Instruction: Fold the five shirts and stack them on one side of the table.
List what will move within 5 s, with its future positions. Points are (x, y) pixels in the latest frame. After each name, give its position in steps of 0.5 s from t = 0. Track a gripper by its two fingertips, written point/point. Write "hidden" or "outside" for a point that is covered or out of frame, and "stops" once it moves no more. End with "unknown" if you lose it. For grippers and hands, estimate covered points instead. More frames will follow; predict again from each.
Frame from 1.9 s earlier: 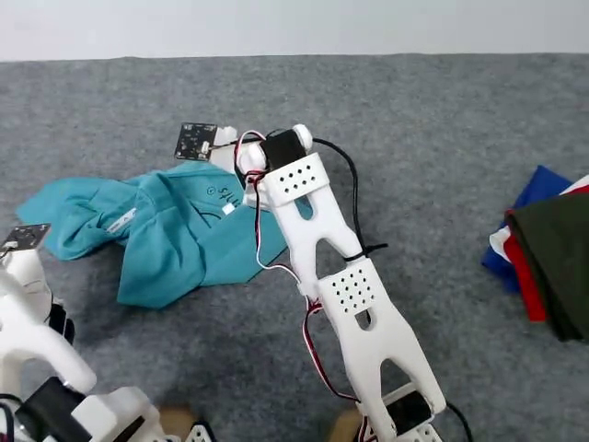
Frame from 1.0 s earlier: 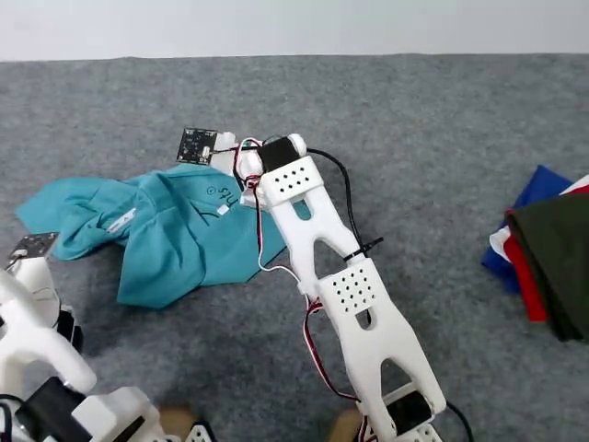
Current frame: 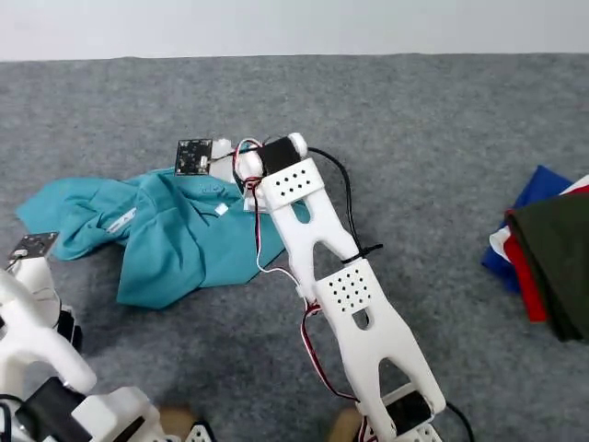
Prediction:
teal shirt: (169, 227) (170, 224) (170, 224) (170, 225) (169, 226) (169, 226) (169, 226) (169, 225) (170, 224) (168, 217) (167, 212)
left gripper: (79, 348)/(67, 343) (70, 335)/(58, 331) (71, 334)/(59, 331) (73, 333)/(61, 330) (74, 332)/(62, 329) (75, 332)/(64, 328) (77, 332)/(65, 328) (77, 330)/(65, 326) (72, 322)/(60, 319) (80, 304)/(66, 300) (138, 269)/(123, 262)
right gripper: (256, 199)/(259, 206) (252, 182)/(255, 190) (251, 188)/(255, 198) (251, 194)/(255, 207) (250, 199)/(255, 214) (248, 205)/(253, 217) (247, 210)/(251, 220) (246, 212)/(250, 220) (249, 199)/(252, 206) (268, 180)/(270, 186) (300, 180)/(300, 186)

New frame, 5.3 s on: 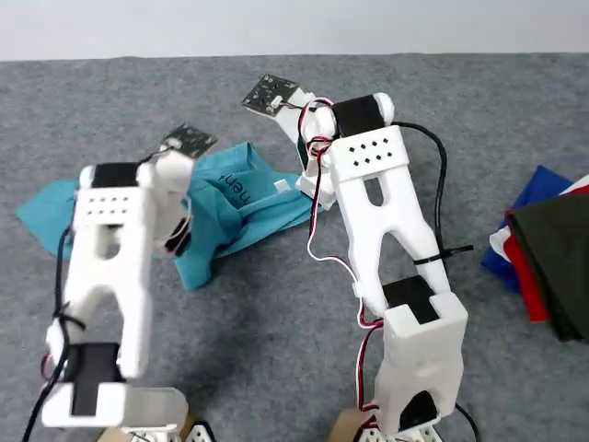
teal shirt: (168, 213) (168, 213) (168, 213) (177, 206) (171, 217) (161, 233) (154, 242) stops
left gripper: (186, 249)/(171, 239) (222, 224)/(199, 220) (220, 237)/(207, 234) (145, 214)/(137, 211) (123, 240)/(116, 237) (119, 280)/(111, 278) (105, 308)/(97, 306) (85, 328)/(77, 326) (86, 329)/(78, 327) (91, 321)/(83, 319) (101, 311)/(94, 309)
right gripper: (315, 191)/(315, 197) (315, 191)/(315, 197) (314, 191)/(314, 198) (334, 176)/(333, 183) (332, 176)/(328, 188) (323, 180)/(315, 198) (292, 186)/(287, 209) (248, 193)/(248, 221) (207, 226)/(218, 249) (200, 236)/(212, 254) (202, 229)/(210, 242)

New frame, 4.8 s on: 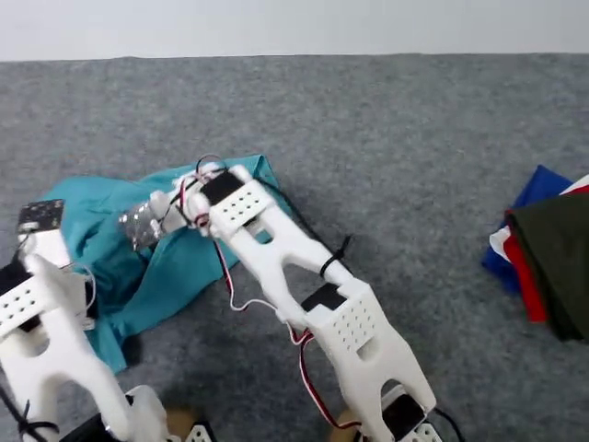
teal shirt: (151, 244) (151, 245) (152, 242) (156, 230) (156, 224) (158, 225) (153, 237) (148, 248) stops
left gripper: (98, 309)/(91, 308) (105, 312)/(98, 310) (106, 310)/(99, 308) (91, 287)/(83, 285) (77, 268)/(70, 265) (77, 267)/(69, 264) (66, 288)/(58, 287) (64, 307)/(49, 310) (73, 315)/(52, 321) (74, 308)/(55, 314) (82, 290)/(63, 296)
right gripper: (204, 226)/(214, 241) (200, 233)/(205, 243) (205, 221)/(209, 228) (247, 166)/(250, 173) (261, 153)/(263, 160) (283, 184)/(283, 192) (310, 185)/(303, 200) (320, 186)/(308, 207) (314, 194)/(303, 218) (336, 190)/(320, 215) (341, 181)/(324, 206)

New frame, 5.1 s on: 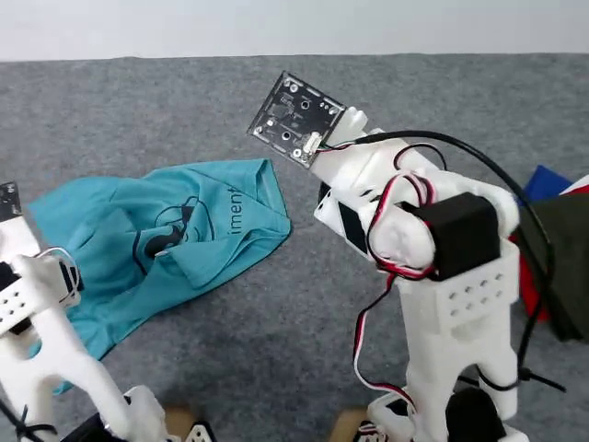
left gripper: (84, 286)/(64, 292) (86, 291)/(66, 296) (87, 292)/(67, 297) (87, 292)/(67, 297) (82, 295)/(64, 301) (66, 307)/(48, 316) (62, 310)/(45, 319) (61, 310)/(44, 319) (61, 310)/(43, 320) (61, 307)/(43, 316) (62, 288)/(44, 296)
right gripper: (341, 179)/(324, 204) (306, 200)/(294, 227) (306, 202)/(294, 229) (296, 210)/(287, 239) (272, 232)/(269, 260) (239, 253)/(238, 279) (206, 275)/(209, 297) (206, 272)/(208, 285) (210, 262)/(212, 270) (222, 236)/(223, 243) (245, 184)/(245, 192)

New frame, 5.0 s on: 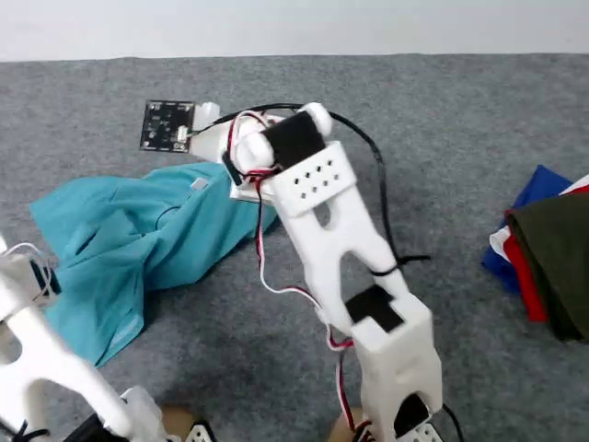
teal shirt: (141, 245) (151, 246) (153, 246) (155, 246) (157, 245) (158, 241) (167, 231) (189, 223) (225, 253) (249, 305) (239, 300)
left gripper: (62, 288)/(44, 296) (125, 287)/(104, 287) (157, 320)/(134, 309) (155, 340)/(129, 326) (135, 355)/(114, 343) (127, 346)/(116, 341) (96, 297)/(87, 291) (45, 230)/(39, 230) (3, 244)/(0, 252) (3, 314)/(0, 324) (3, 260)/(0, 270)
right gripper: (245, 184)/(245, 192) (286, 205)/(285, 213) (285, 209)/(284, 216) (291, 208)/(290, 215) (302, 206)/(300, 214) (303, 204)/(301, 212) (316, 191)/(313, 198) (353, 171)/(348, 179) (430, 188)/(421, 194) (505, 221)/(493, 228) (504, 206)/(488, 218)

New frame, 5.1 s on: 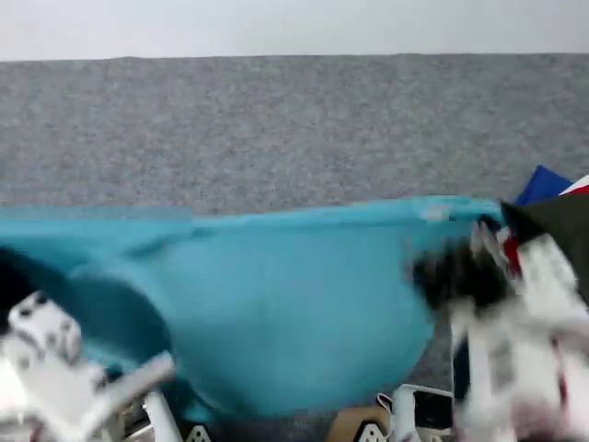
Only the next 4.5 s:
teal shirt: (237, 299) (201, 310) (172, 320) (172, 329) (176, 335) stops
left gripper: (3, 249)/(0, 260) (10, 219)/(4, 223) (18, 220)/(9, 218) (33, 327)/(24, 326) (67, 375)/(47, 367) (82, 378)/(46, 364) (99, 378)/(57, 363) stops
right gripper: (503, 203)/(487, 216) (474, 193)/(455, 201) (441, 192)/(420, 198) (392, 218)/(373, 234) (328, 209)/(312, 227) (239, 220)/(233, 241) (187, 247)/(190, 268) (178, 238)/(179, 252) (160, 271)/(164, 289) (168, 276)/(171, 285)

